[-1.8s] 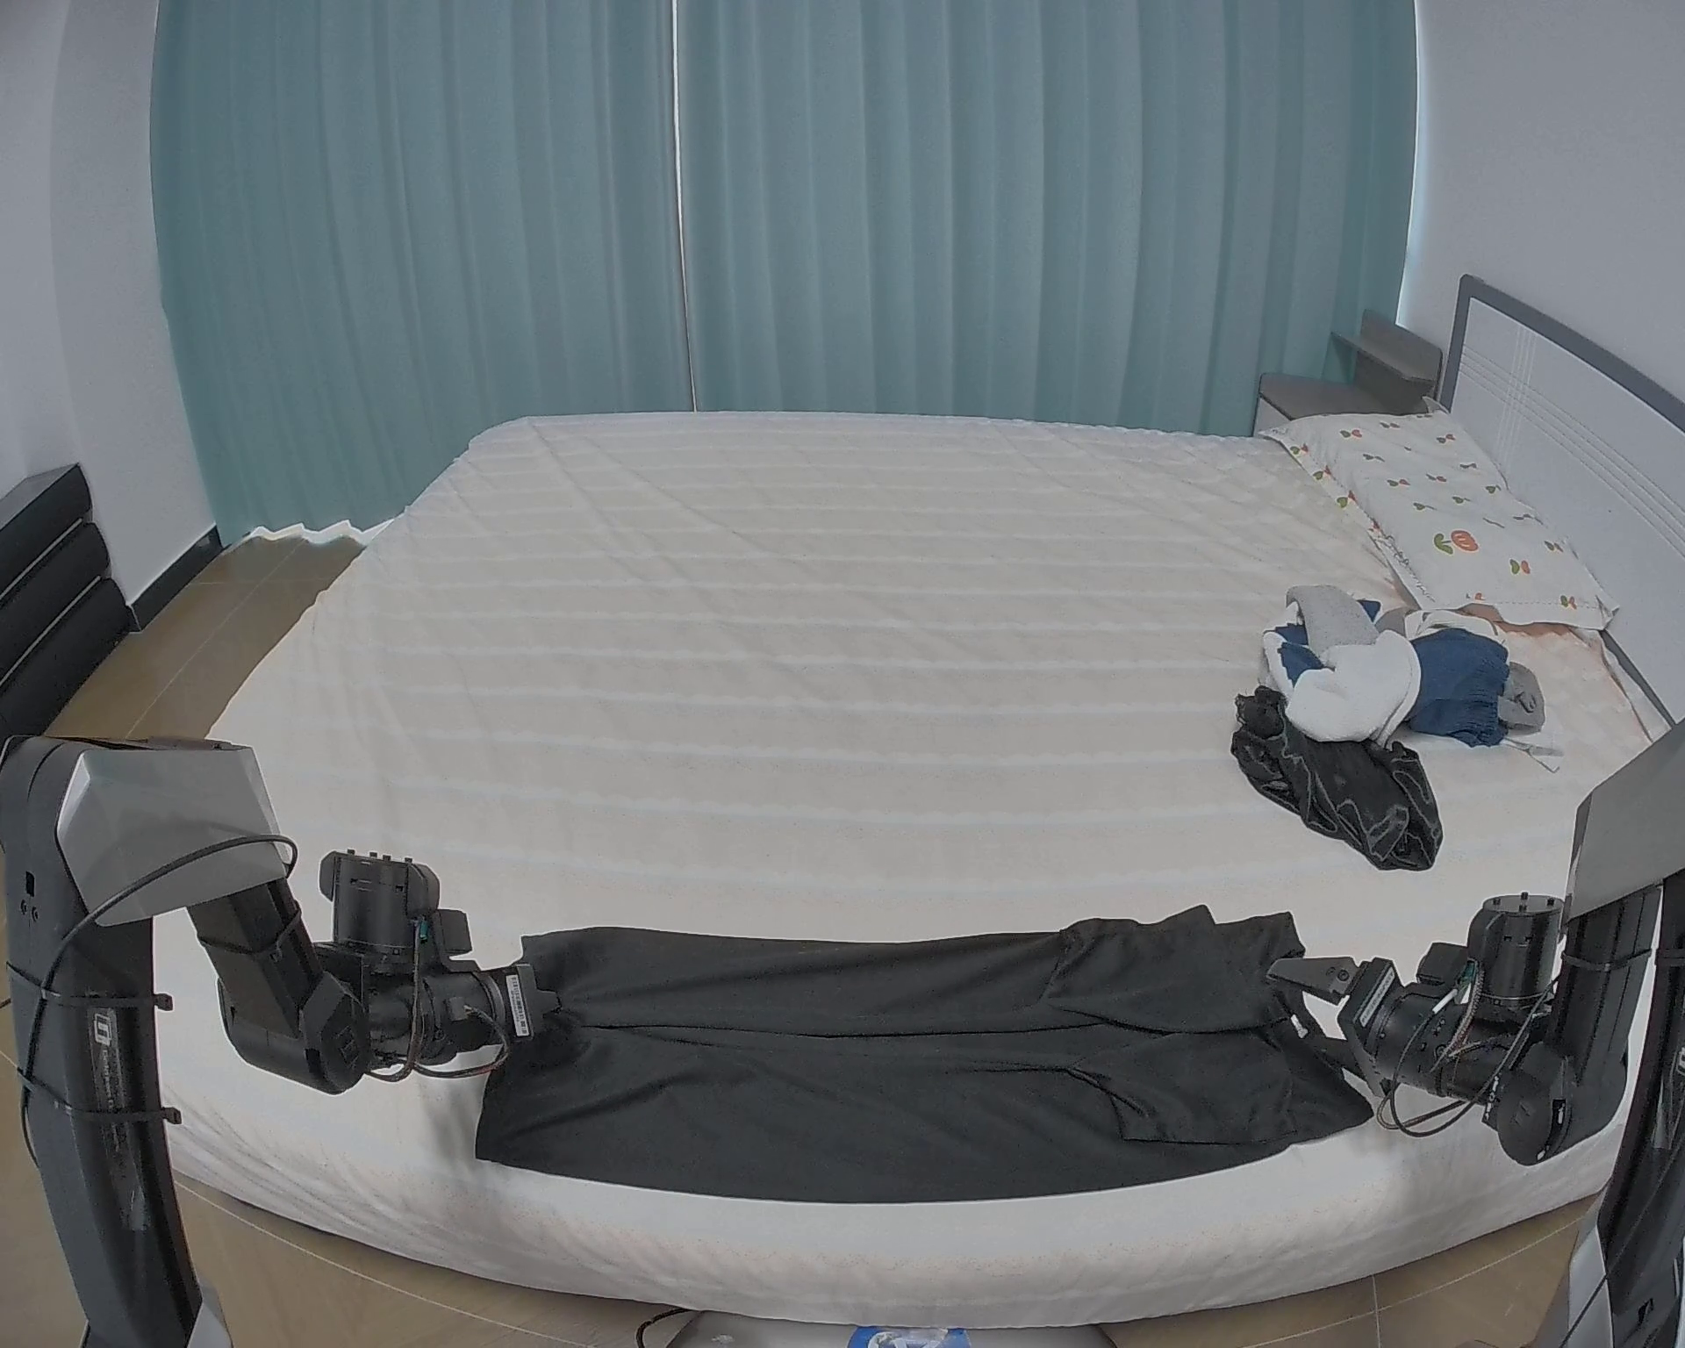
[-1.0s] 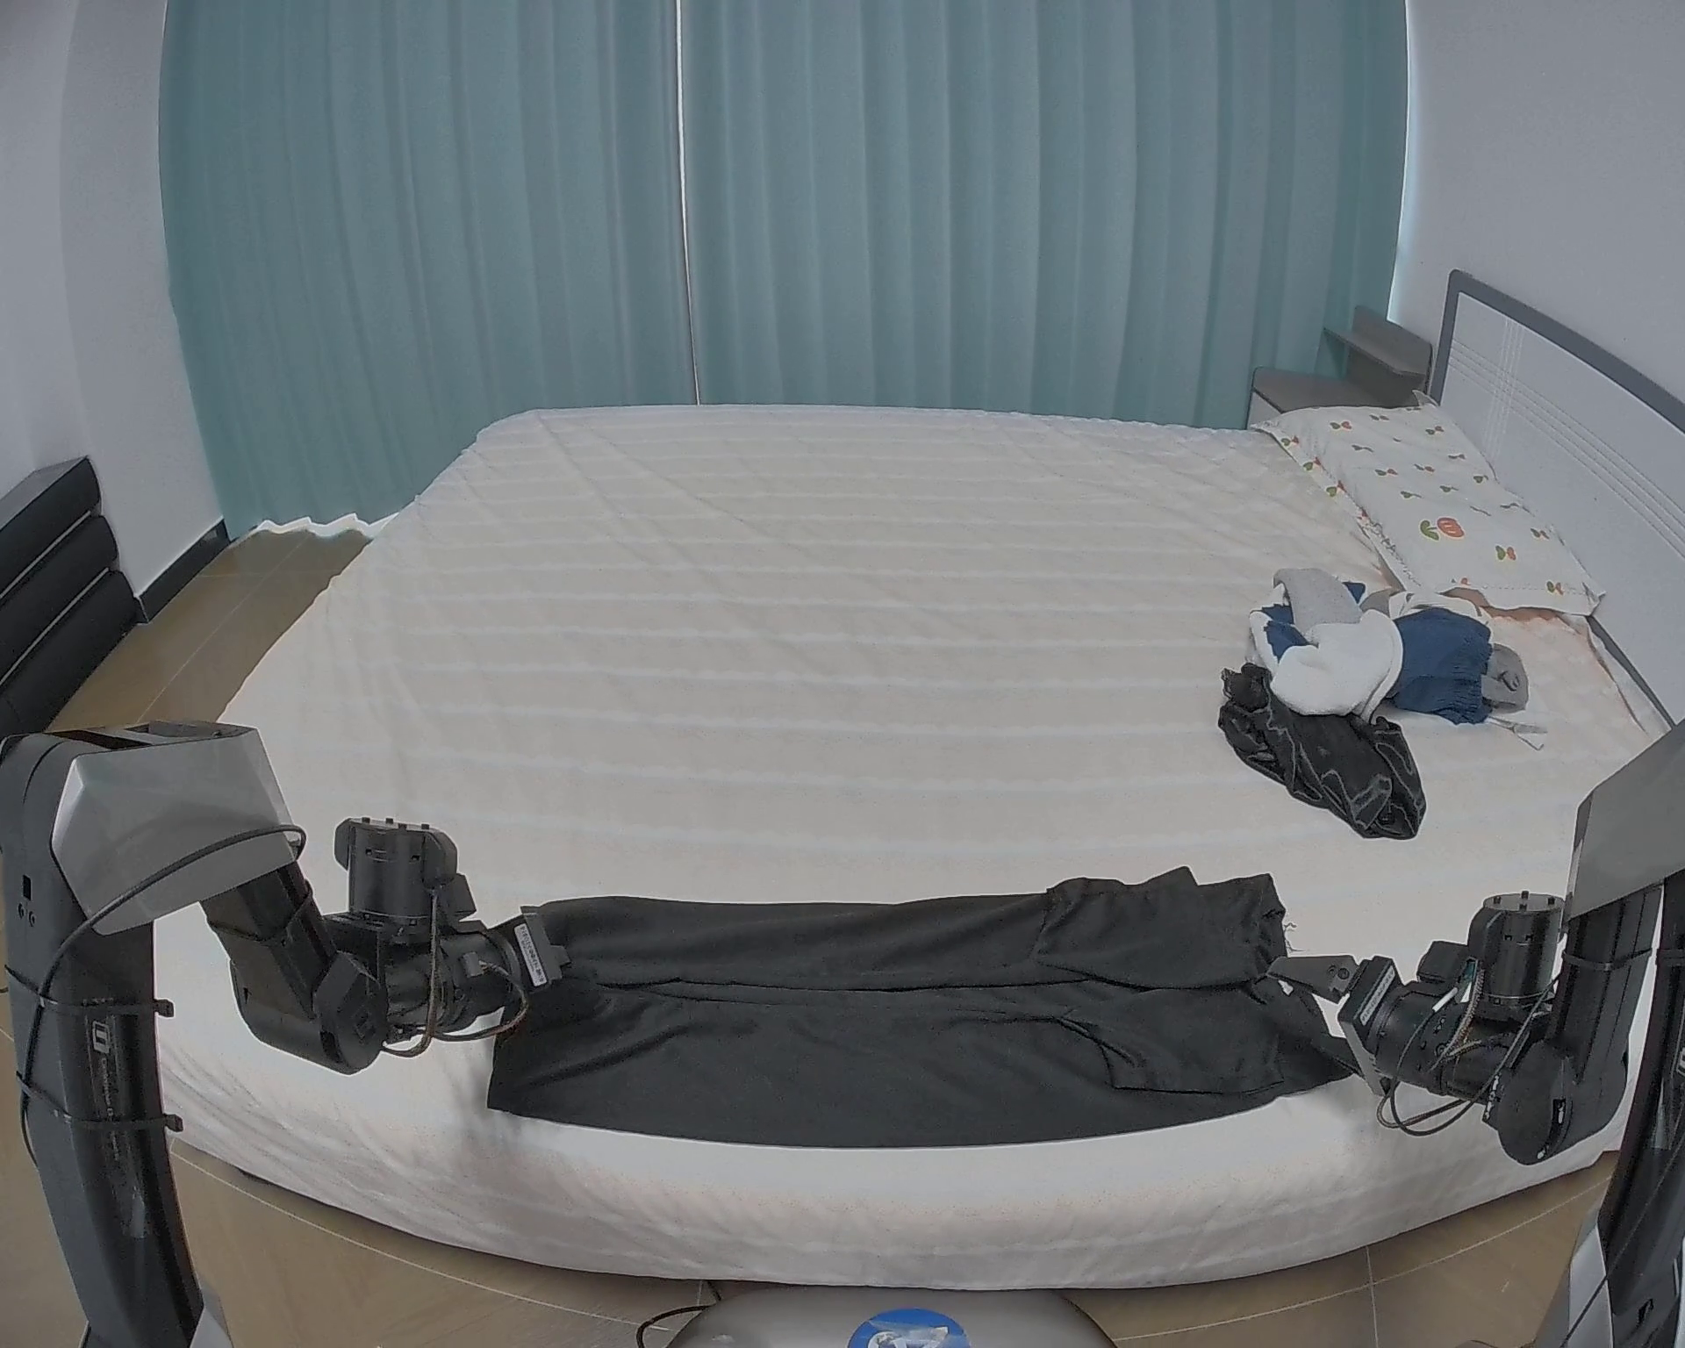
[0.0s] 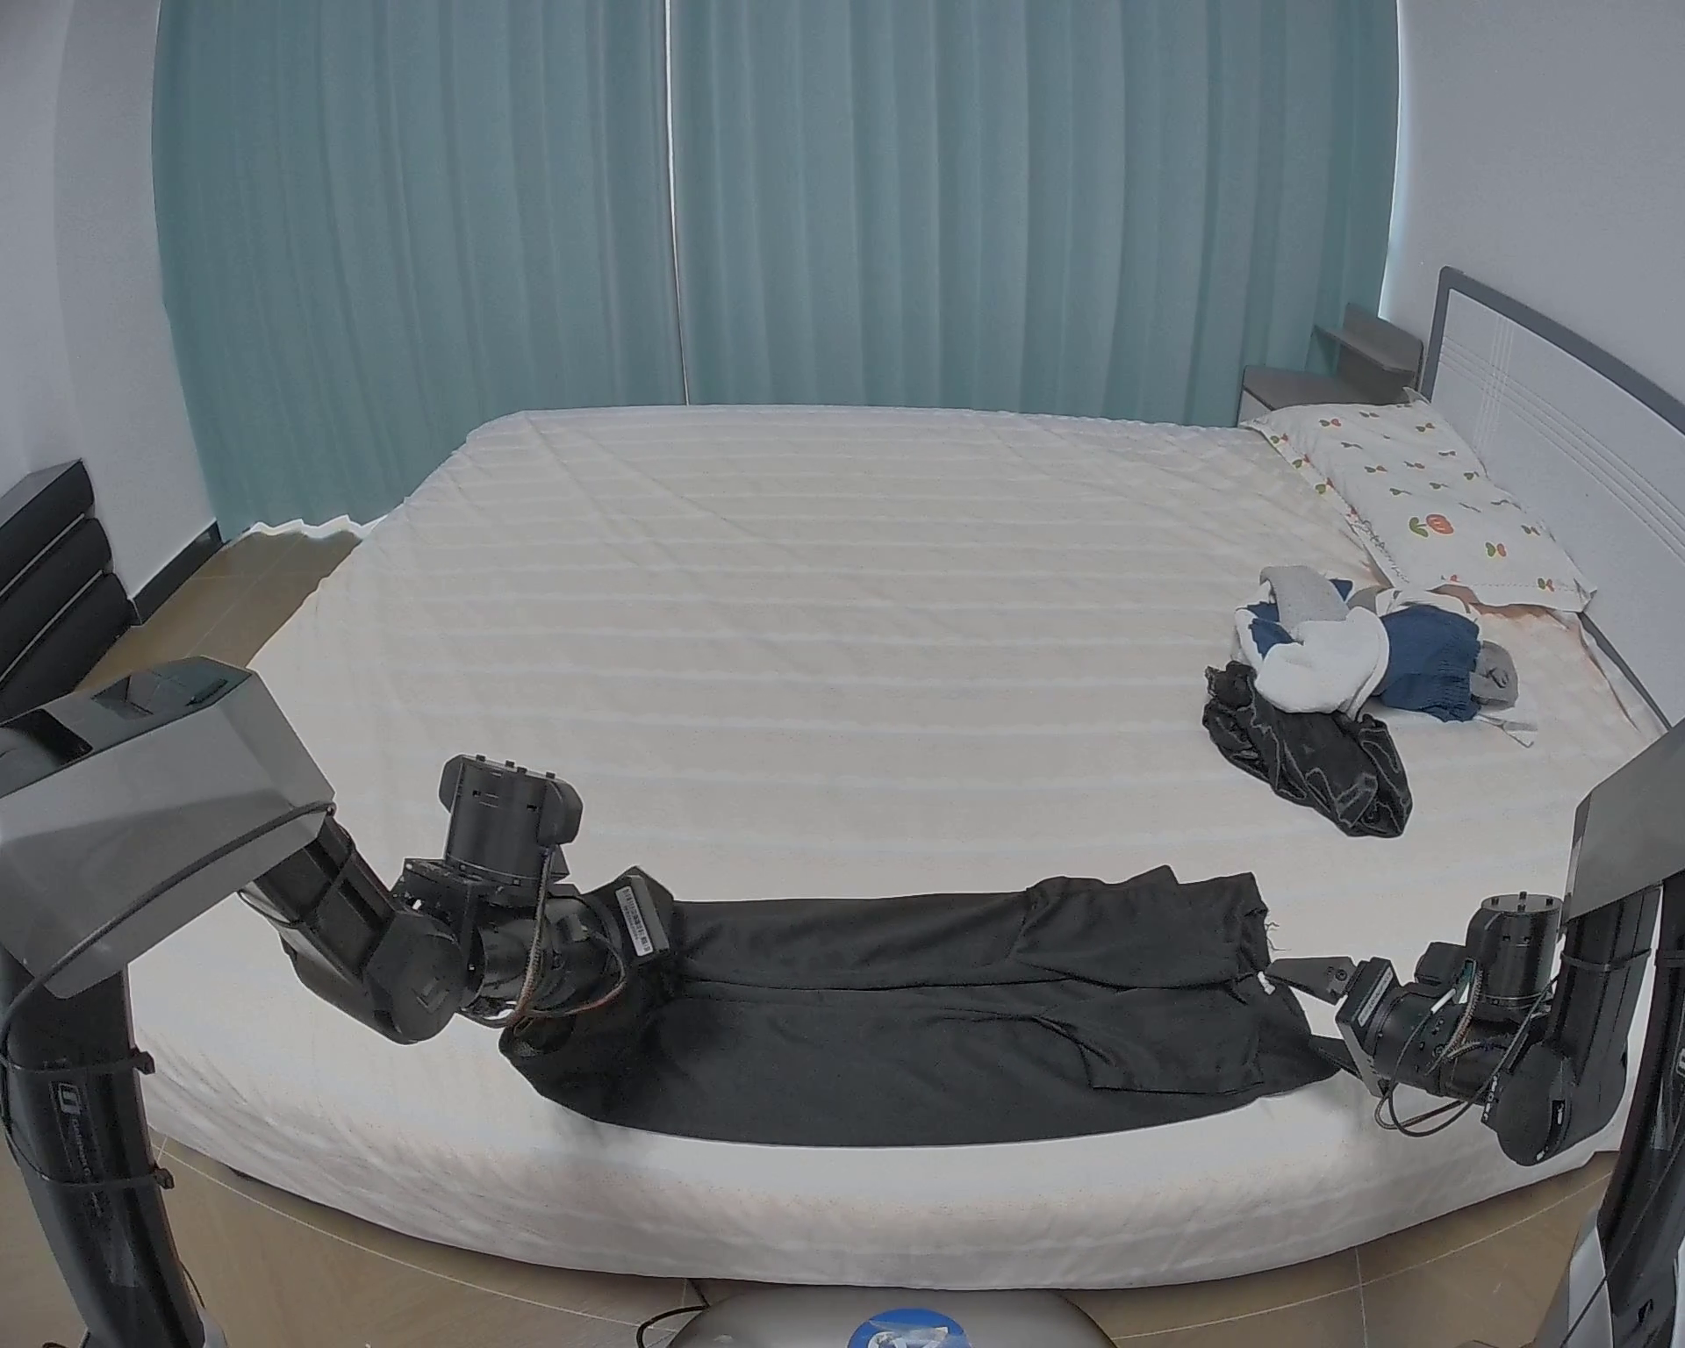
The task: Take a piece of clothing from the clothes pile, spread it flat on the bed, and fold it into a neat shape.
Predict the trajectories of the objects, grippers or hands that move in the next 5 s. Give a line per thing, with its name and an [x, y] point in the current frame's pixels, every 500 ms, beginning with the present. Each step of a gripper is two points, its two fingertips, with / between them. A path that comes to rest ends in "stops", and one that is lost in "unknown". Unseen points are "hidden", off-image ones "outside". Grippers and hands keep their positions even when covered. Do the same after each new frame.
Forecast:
black trousers: [922, 1016] [887, 1019] [829, 1022] [790, 1026] [750, 1031] [745, 1018] [747, 1001] [811, 996] [890, 994] [969, 993] [985, 1003]
robot's left gripper: [642, 933]/[651, 929] [673, 928]/[683, 924] [776, 904]/[786, 900] [848, 898]/[858, 893] [818, 923]/[920, 853] [737, 964]/[839, 884] [647, 1009]/[726, 914] [598, 1012]/[665, 911] [570, 999]/[628, 897] stops
robot's right gripper: [1278, 960]/[1318, 1031] [1276, 962]/[1316, 1033] [1276, 966]/[1316, 1037] [1274, 970]/[1315, 1040] [1270, 975]/[1312, 1044] [1269, 977]/[1311, 1046] [1253, 985]/[1302, 1050] [1177, 1000]/[1254, 1041] [1081, 1004]/[1181, 1019] [1021, 973]/[1138, 957] [1018, 1006]/[1136, 975]

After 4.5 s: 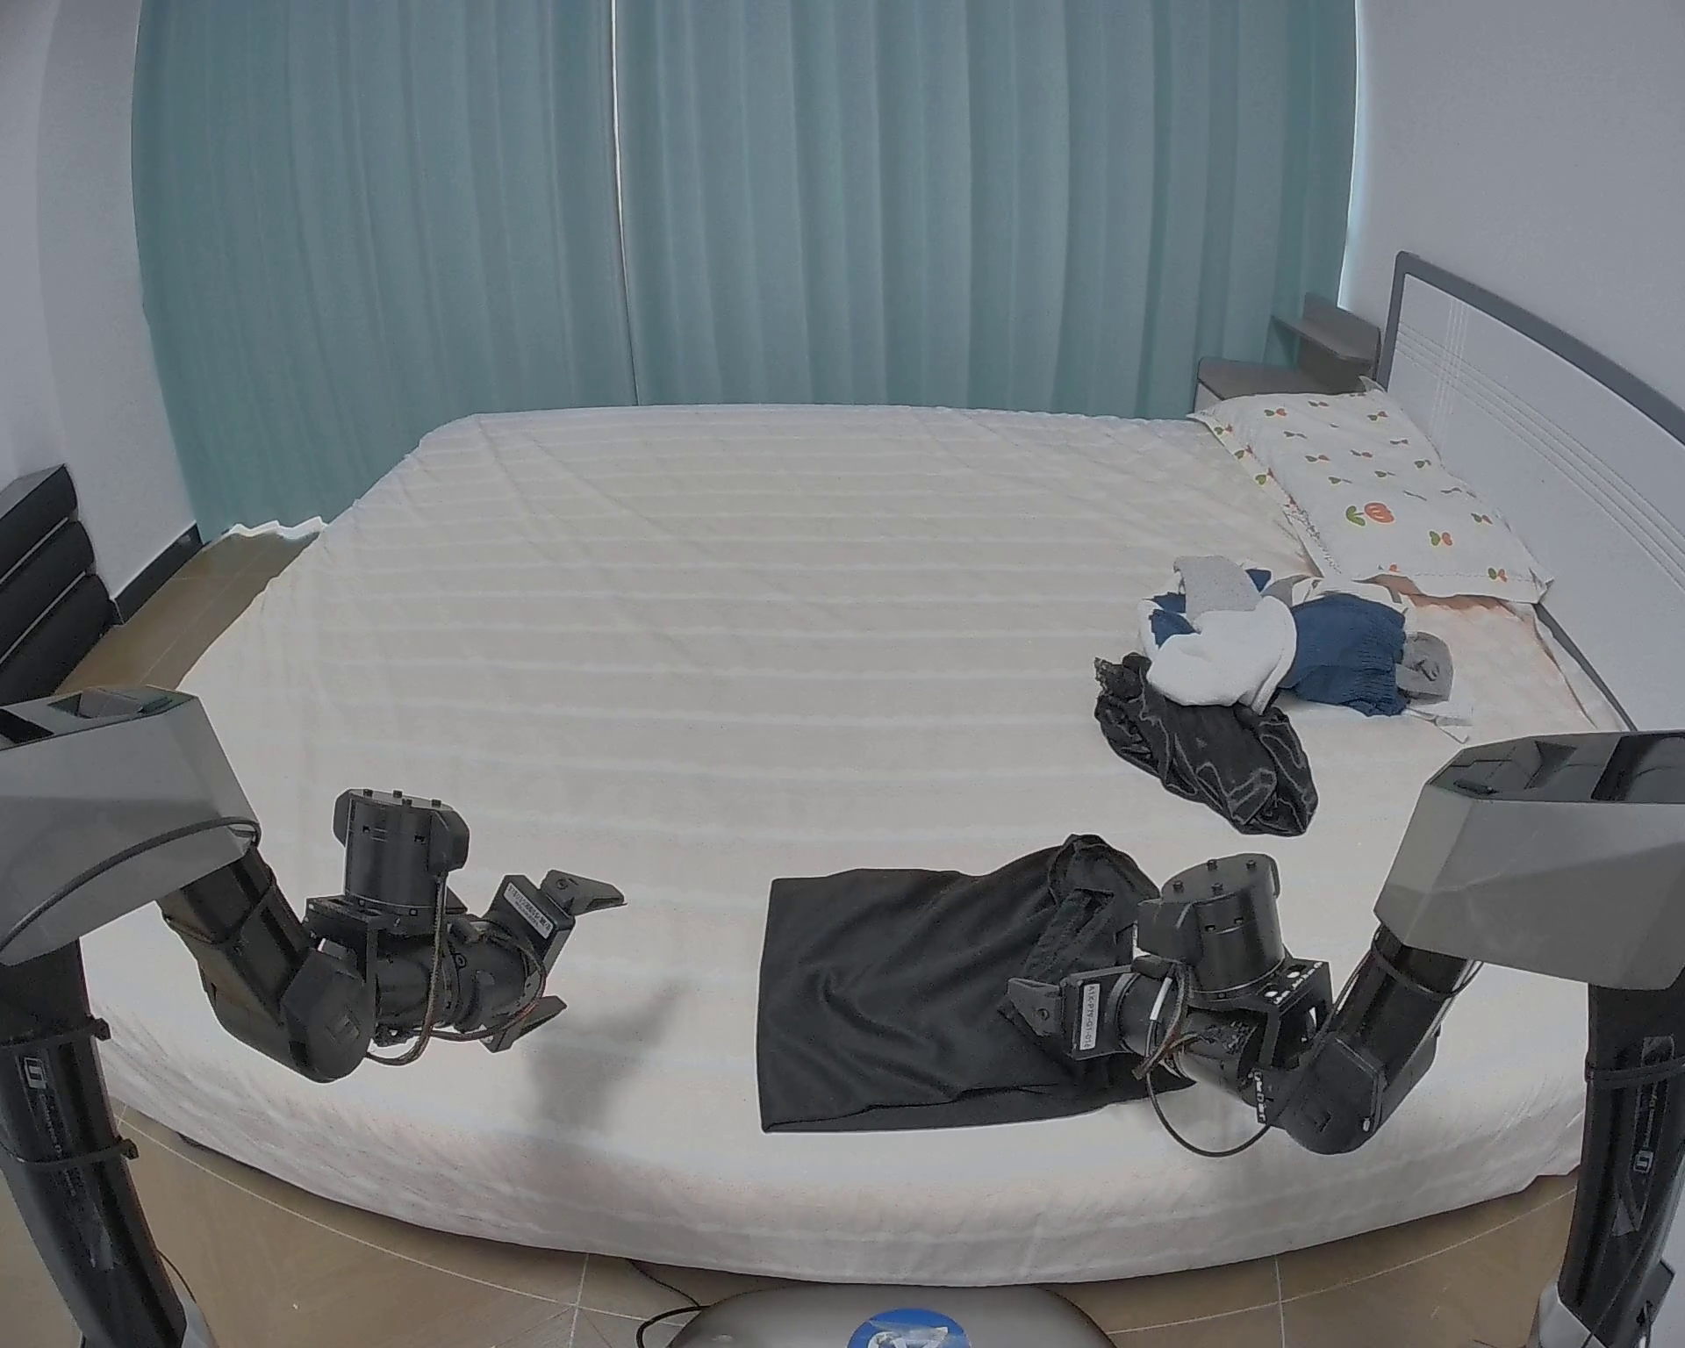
black trousers: [969, 993] [985, 1003] [985, 1003] [987, 1003] [988, 1009] [993, 1036] stops
robot's right gripper: [1021, 973]/[1138, 957] [1018, 1006]/[1136, 975] [1120, 1028]/[1234, 1001] [1214, 1053]/[1321, 1034] [1239, 1010]/[1338, 1002] [1133, 890]/[1227, 913] [1065, 857]/[1158, 886] [1149, 858]/[1154, 860] [1137, 844]/[1211, 889] [1180, 971]/[1254, 996] [1192, 1070]/[1217, 1073]

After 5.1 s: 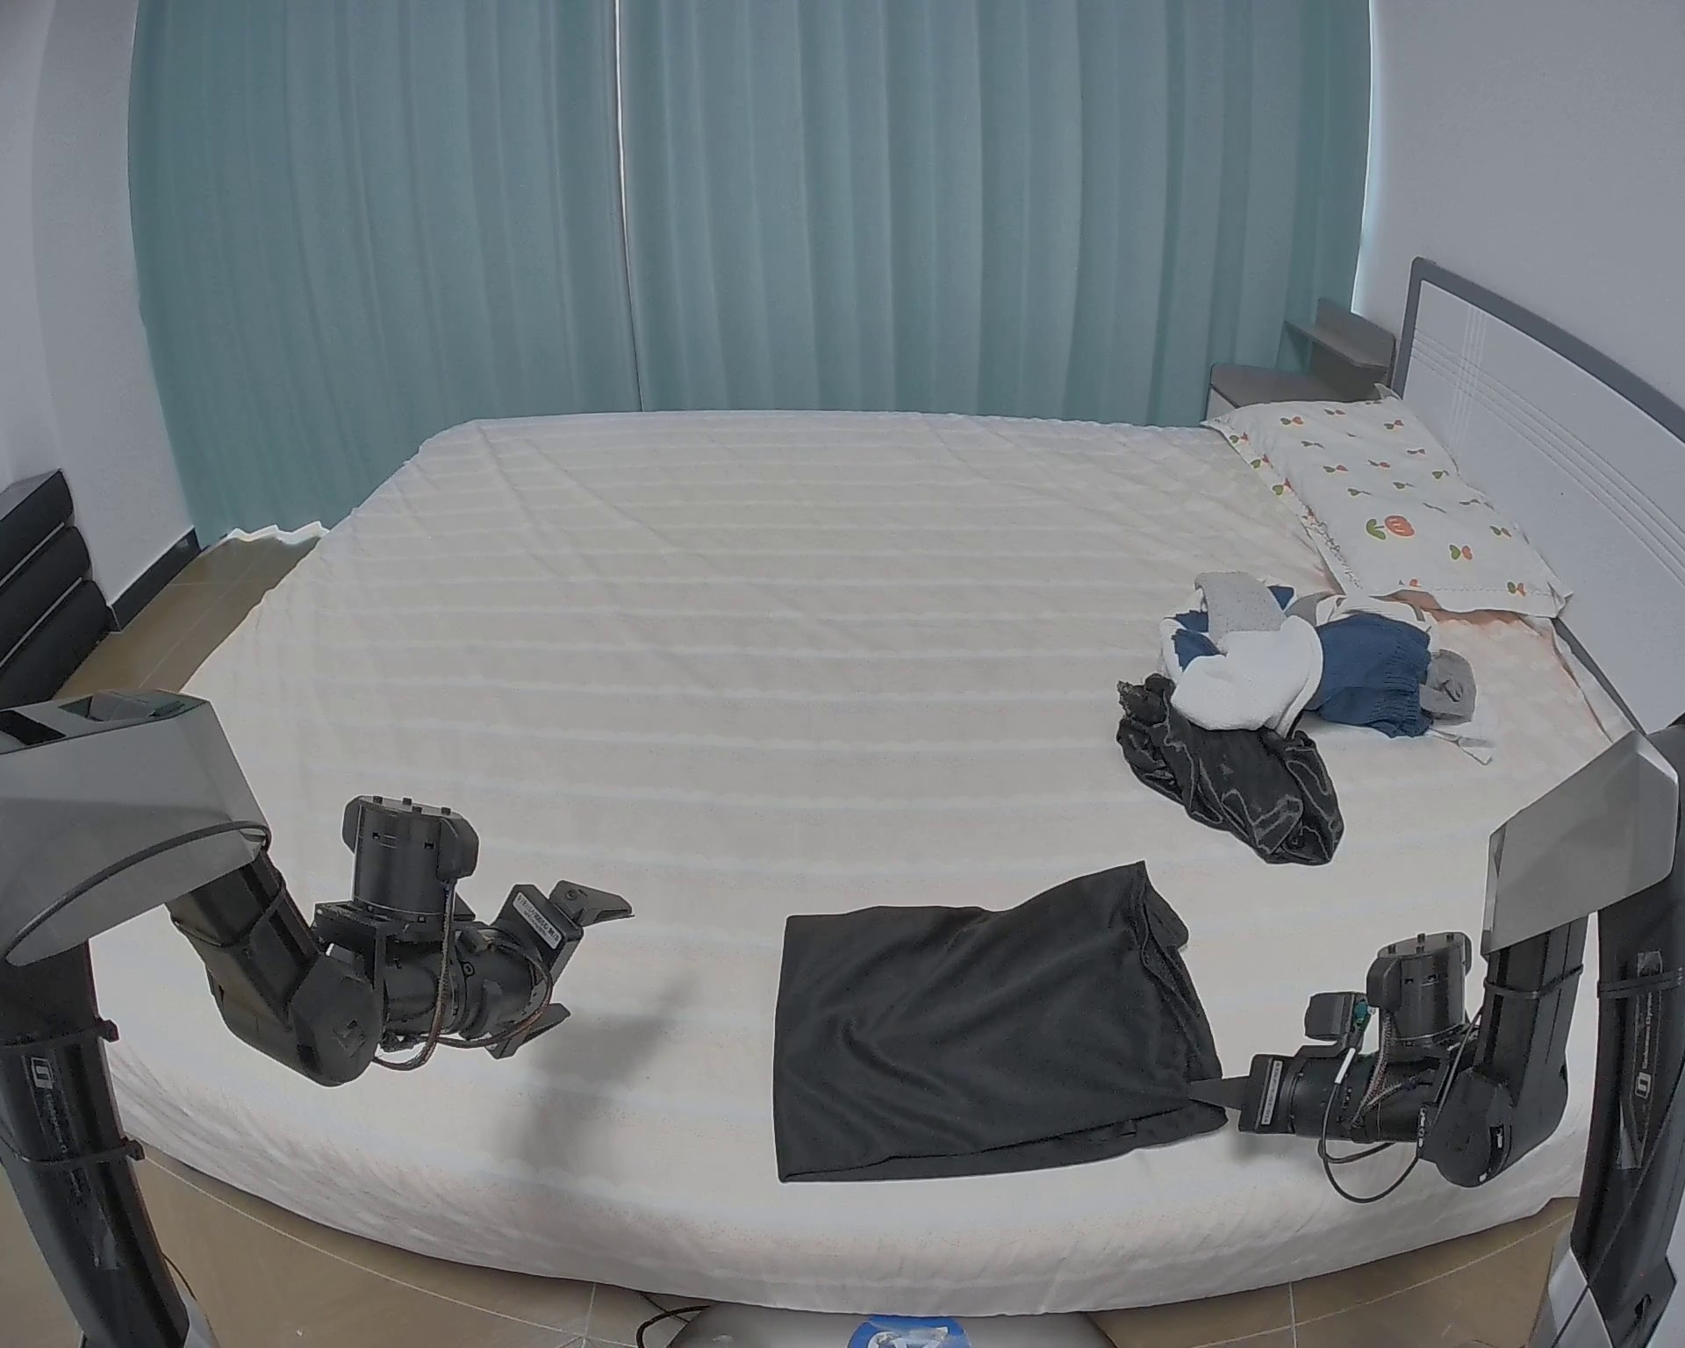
robot's right gripper: [1199, 1077]/[1206, 1078] [1230, 1082]/[1234, 1083] [1212, 1106]/[1260, 1106] [1202, 1070]/[1270, 1081] [1247, 1098]/[1251, 1098] [1230, 1098]/[1278, 1100] [1180, 891]/[1240, 925] [1124, 854]/[1182, 897] [1169, 864]/[1173, 867] [1195, 858]/[1198, 861] [1187, 855]/[1206, 875]

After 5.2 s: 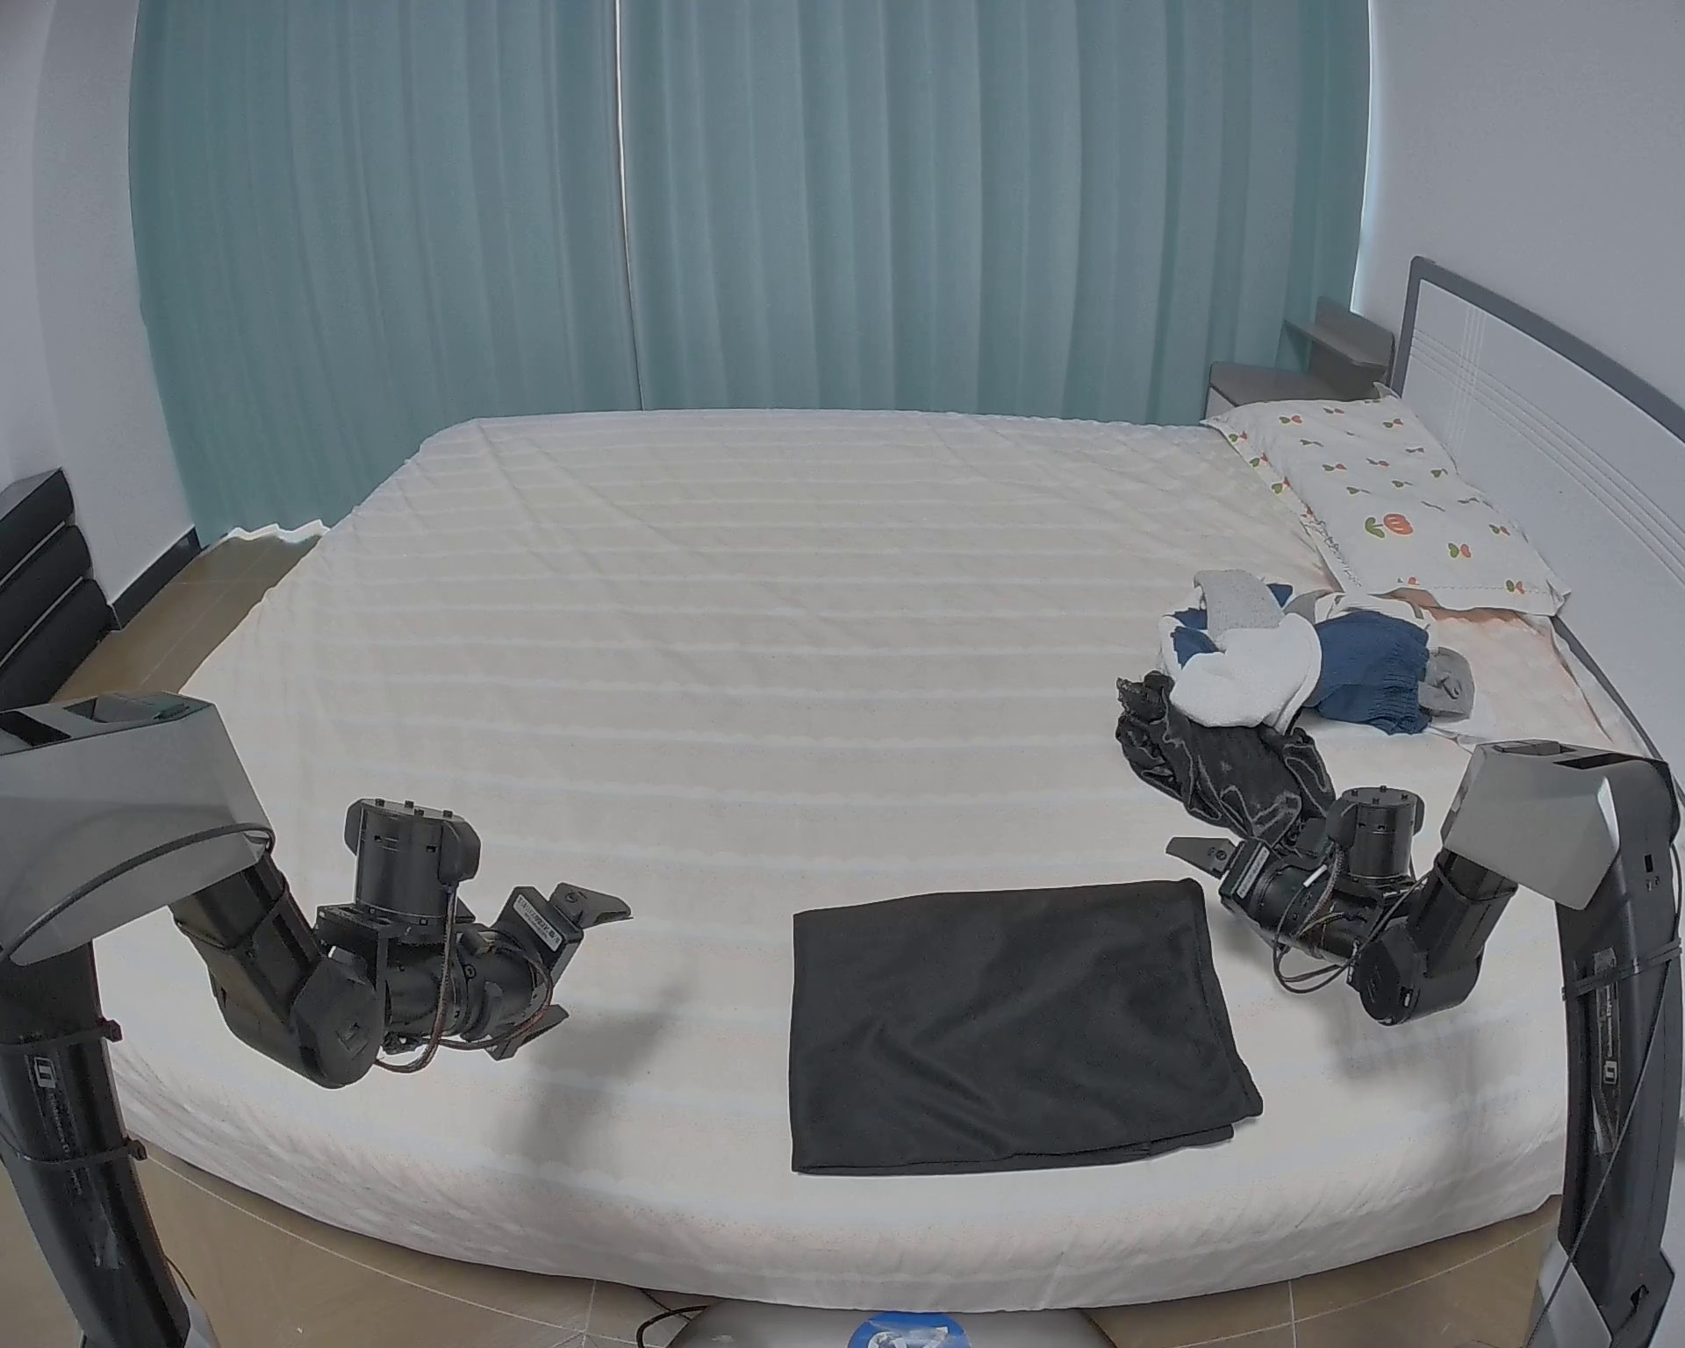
black trousers: [1016, 1029] [1014, 1008] [1012, 996] [1012, 990] [1014, 990] [1014, 990] [1014, 990] [983, 991] [932, 993] [831, 998] [750, 1005]
robot's left gripper: [567, 1008]/[627, 910] [567, 1007]/[629, 910] [568, 1008]/[629, 910] [568, 1008]/[629, 911] [568, 1008]/[629, 911] [568, 1008]/[629, 911] [569, 1008]/[630, 910] [572, 1001]/[633, 903] [572, 1002]/[633, 904] [573, 997]/[634, 900] [527, 972]/[609, 910]
robot's right gripper: [1177, 836]/[1229, 888] [1203, 947]/[1257, 985] [1207, 1016]/[1254, 1039] [1231, 1045]/[1234, 1046] [1241, 1057]/[1244, 1058] [1223, 1031]/[1278, 1045] [1265, 906]/[1302, 959] [1275, 877]/[1309, 933] stops

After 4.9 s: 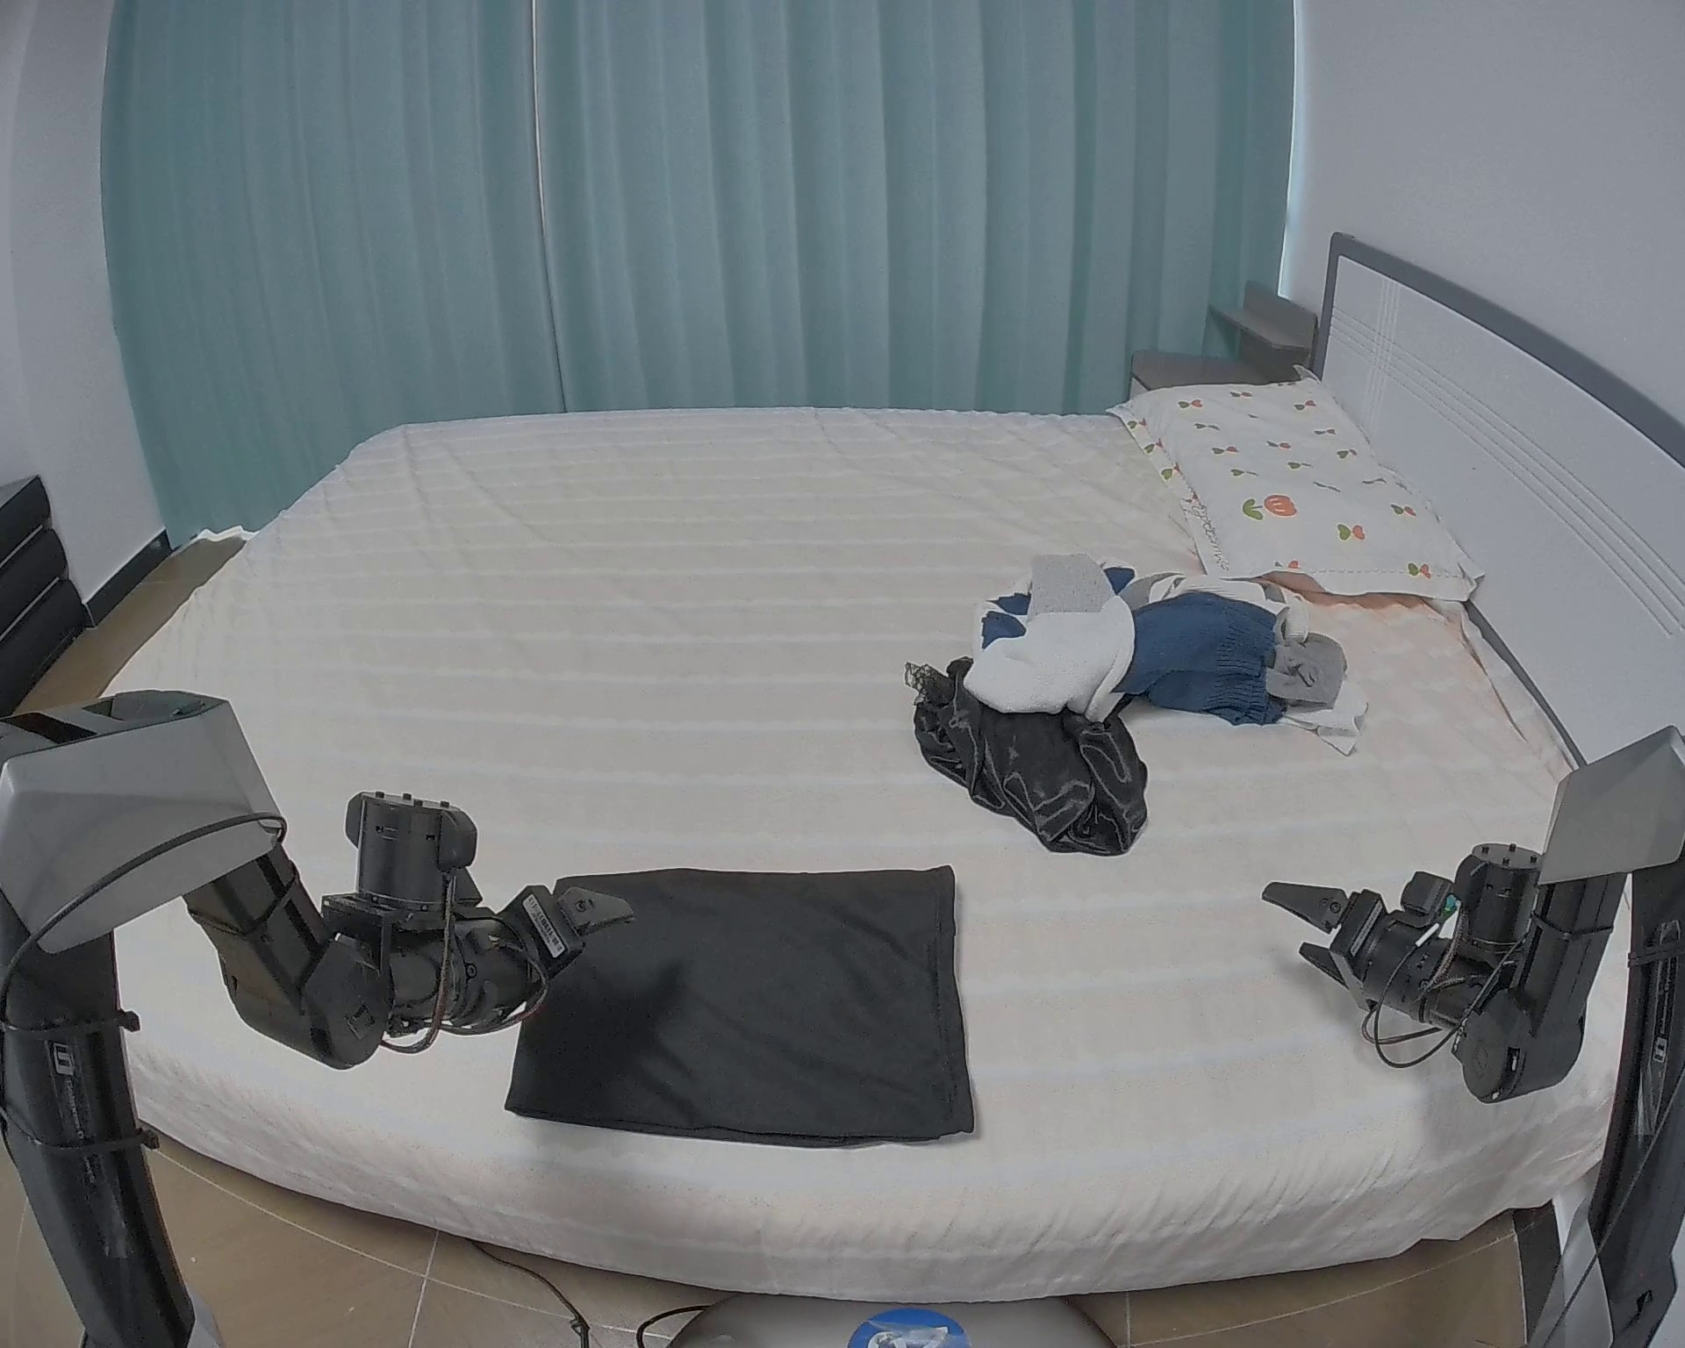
robot's left gripper: [543, 979]/[623, 910] [514, 974]/[595, 920] [516, 985]/[603, 949] [543, 988]/[582, 973] [556, 975]/[562, 973] [554, 974]/[560, 972] [549, 988]/[554, 985] [547, 982]/[552, 979] [546, 982]/[551, 979] [545, 986]/[553, 981] [512, 991]/[591, 941]
robot's right gripper: [1270, 883]/[1305, 940] [1262, 887]/[1297, 943] [1259, 888]/[1295, 943] [1259, 888]/[1295, 944] [1260, 889]/[1296, 945] [1261, 889]/[1297, 945] [1261, 887]/[1297, 943] [1255, 892]/[1293, 947] [1254, 896]/[1292, 951] [1248, 903]/[1287, 957] [1242, 906]/[1282, 959]

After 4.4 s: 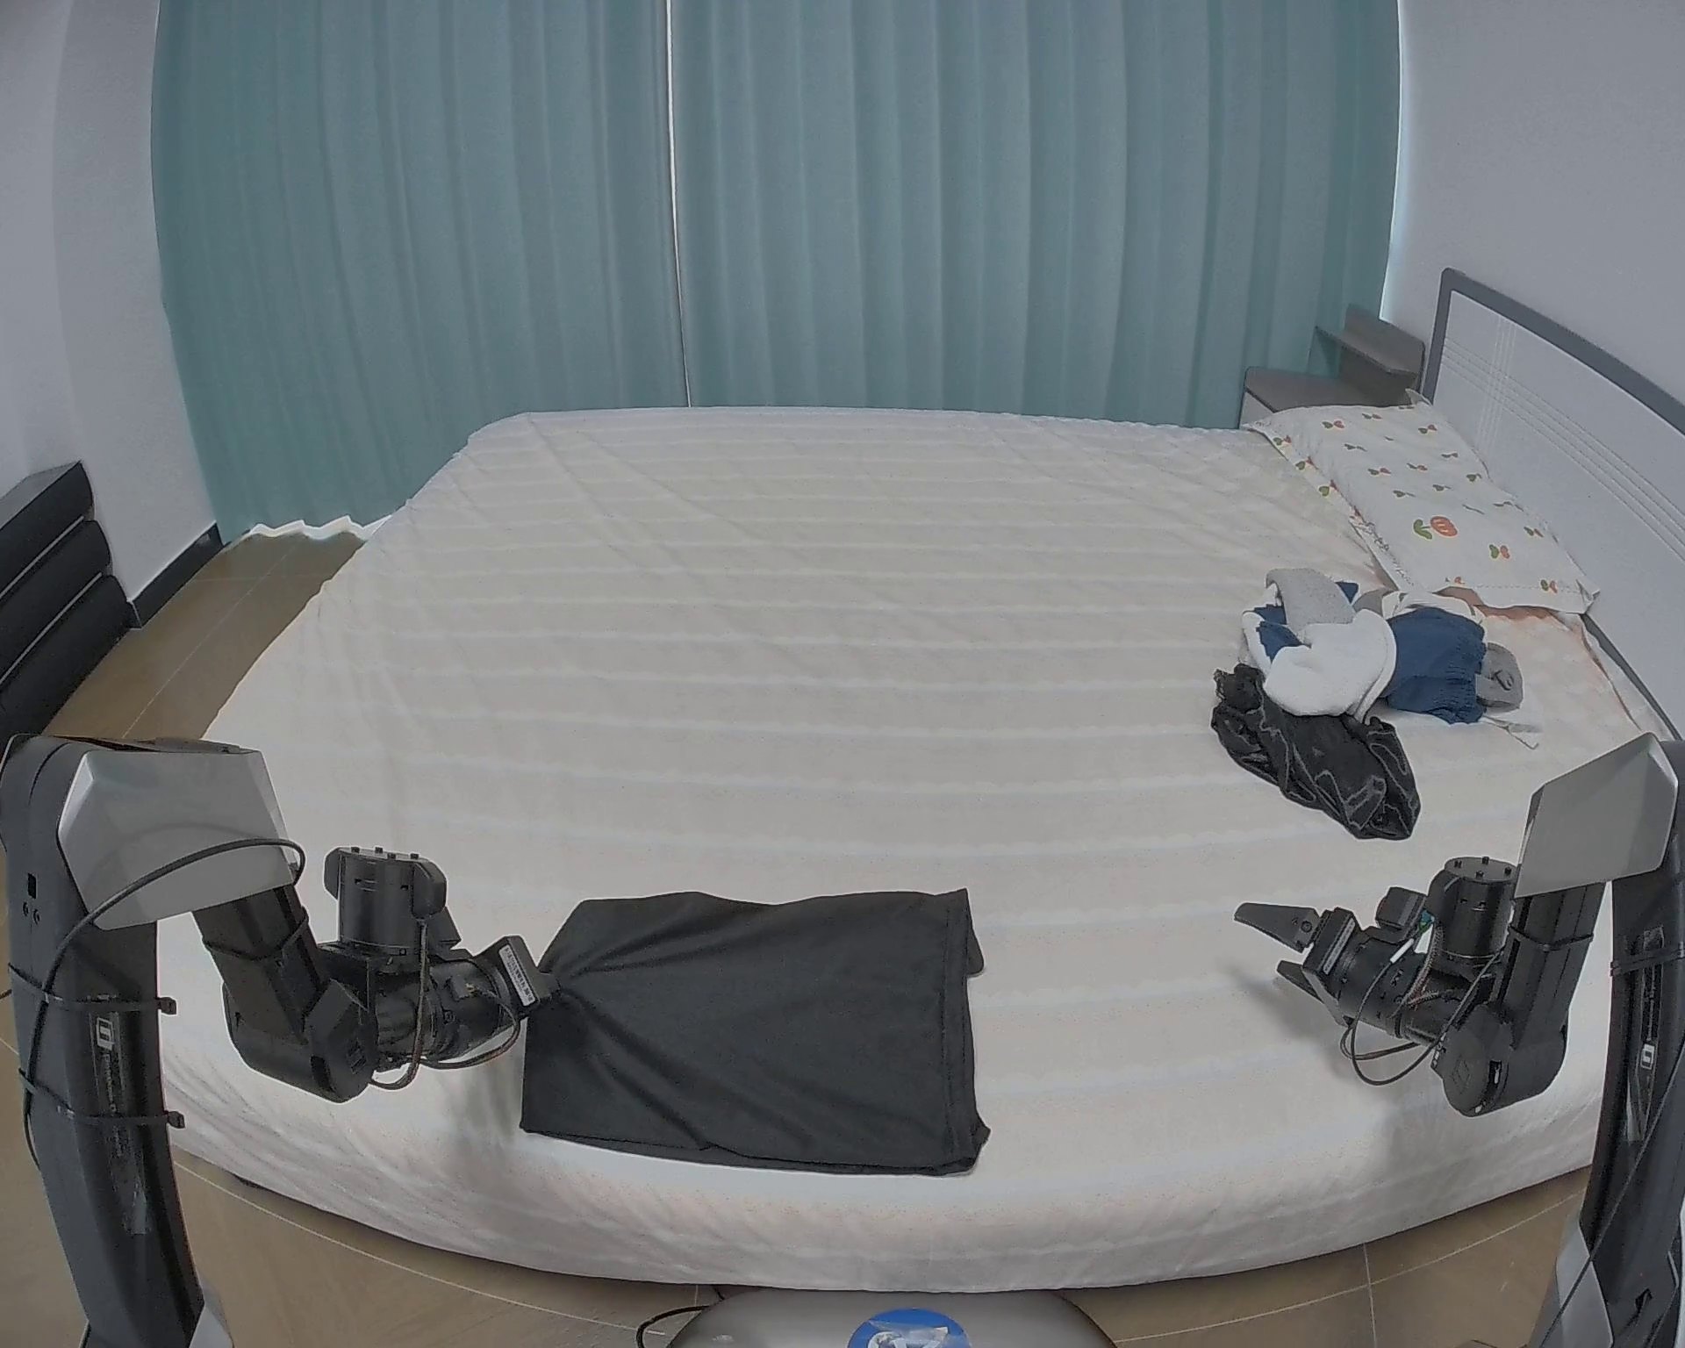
robot's left gripper: [547, 985]/[552, 981] [511, 1004]/[591, 955] [539, 949]/[617, 902] [573, 918]/[580, 913] [556, 916]/[561, 913] [516, 944]/[586, 888] [508, 957]/[575, 887] stops
robot's right gripper: [1248, 902]/[1287, 956] [1245, 905]/[1284, 959] [1231, 907]/[1275, 960] [1226, 910]/[1270, 963] [1226, 911]/[1270, 964] [1179, 905]/[1227, 954] [998, 874]/[1064, 917] [903, 857]/[983, 899] [935, 884]/[943, 888] [973, 858]/[977, 860] [951, 857]/[1023, 897]

